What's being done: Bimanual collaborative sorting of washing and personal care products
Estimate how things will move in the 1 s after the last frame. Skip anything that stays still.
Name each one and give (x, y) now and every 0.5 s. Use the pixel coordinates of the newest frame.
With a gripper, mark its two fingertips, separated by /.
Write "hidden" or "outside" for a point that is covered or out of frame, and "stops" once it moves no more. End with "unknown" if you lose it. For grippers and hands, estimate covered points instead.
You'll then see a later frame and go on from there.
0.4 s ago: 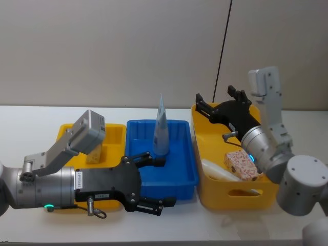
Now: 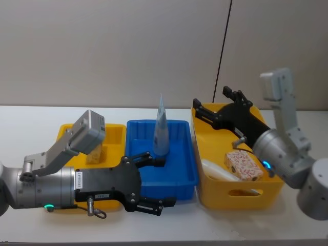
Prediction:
robot's right gripper: (195, 101)/(224, 88) (209, 121)/(235, 102) (217, 129)/(240, 109)

